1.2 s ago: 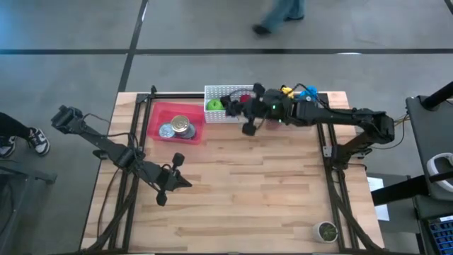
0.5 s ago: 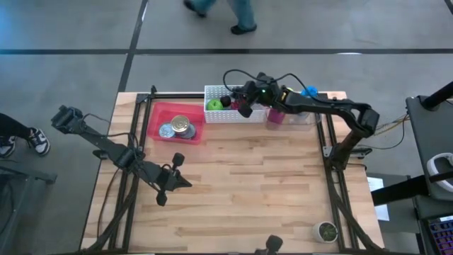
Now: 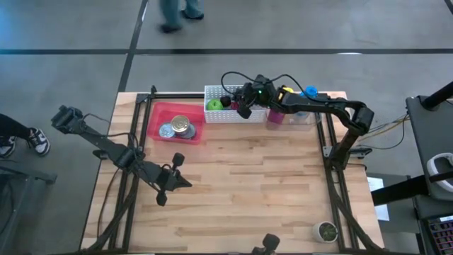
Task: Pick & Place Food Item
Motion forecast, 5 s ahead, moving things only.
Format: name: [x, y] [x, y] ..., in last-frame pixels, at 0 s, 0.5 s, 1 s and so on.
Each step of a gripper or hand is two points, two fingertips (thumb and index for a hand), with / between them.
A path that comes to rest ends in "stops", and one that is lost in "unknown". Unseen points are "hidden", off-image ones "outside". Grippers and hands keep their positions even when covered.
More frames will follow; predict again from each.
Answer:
robot's left gripper: [192, 186]/[191, 186] [192, 186]/[191, 186] [190, 184]/[190, 184] [181, 172]/[181, 172] [174, 166]/[174, 167] [166, 156]/[165, 157] [164, 152]/[164, 152] [164, 151]/[164, 152] [164, 152]/[164, 152] [167, 154]/[167, 155] [175, 162]/[175, 162]
robot's right gripper: [239, 93]/[239, 93] [235, 100]/[237, 94] [232, 112]/[233, 106] [232, 134]/[232, 134] [246, 165]/[246, 164] [265, 163]/[265, 163] [280, 159]/[280, 159] [289, 157]/[289, 157] [308, 151]/[308, 151] [301, 156]/[301, 156] [294, 160]/[294, 160]

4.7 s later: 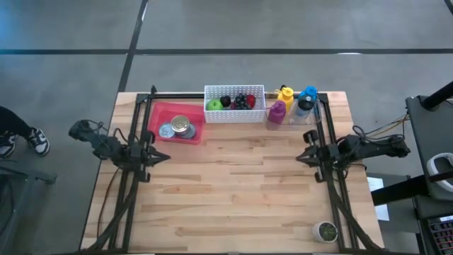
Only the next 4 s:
human hand: outside outside outside [17, 31]/[21, 38] [29, 53]/[30, 60] [29, 79]/[27, 86] [21, 89]/[18, 96] outside outside

